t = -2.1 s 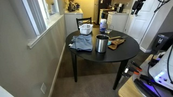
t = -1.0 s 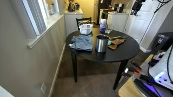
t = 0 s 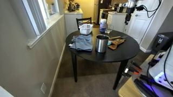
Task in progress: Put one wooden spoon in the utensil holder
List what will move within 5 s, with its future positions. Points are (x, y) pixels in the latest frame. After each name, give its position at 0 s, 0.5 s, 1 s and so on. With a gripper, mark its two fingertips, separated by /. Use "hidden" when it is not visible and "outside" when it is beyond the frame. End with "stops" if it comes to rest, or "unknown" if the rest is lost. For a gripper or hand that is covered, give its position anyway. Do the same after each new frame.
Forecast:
gripper: (126, 23)/(127, 25) (123, 23)/(124, 26) (123, 23)/(124, 26) (118, 26)/(120, 29) (115, 32)/(118, 35) (114, 36)/(118, 39) (111, 40)/(118, 41) (112, 43)/(120, 43) (112, 42)/(119, 41) (112, 43)/(119, 42) (112, 44)/(118, 43)

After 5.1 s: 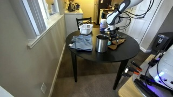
flat wooden spatula spoon: (118, 42) (117, 41) (116, 40) (114, 33) (111, 29) (107, 25) (101, 23) (94, 24) (94, 24) (96, 24) (98, 24)
black spatula: (122, 38) (124, 39) (127, 39) stops
gripper: (113, 44)/(117, 43) (114, 43)/(116, 43) (114, 41)/(115, 41) (112, 35)/(113, 35) (108, 30)/(108, 30) (103, 23)/(104, 23) (97, 19)/(98, 20) (90, 20)/(90, 20) (85, 20)/(86, 20) (88, 23)/(89, 23) (94, 17)/(94, 17)

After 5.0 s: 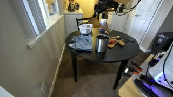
flat wooden spatula spoon: (98, 24) (99, 21) (98, 19) (95, 18) (95, 19) (96, 21) (95, 23) (96, 26) (98, 30) (99, 34) (98, 37)
gripper: (94, 17)/(94, 17) (97, 12)/(97, 12) (95, 9)/(96, 10) (93, 8)/(93, 8) (94, 8)/(94, 8) (93, 10)/(93, 10) (92, 11)/(92, 11) (93, 16)/(93, 16) (96, 22)/(96, 22) (98, 25)/(98, 25) (100, 27)/(101, 29)

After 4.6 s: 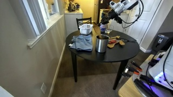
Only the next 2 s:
gripper: (98, 26)/(98, 26) (100, 27)/(101, 29) (102, 24)/(104, 28) stops

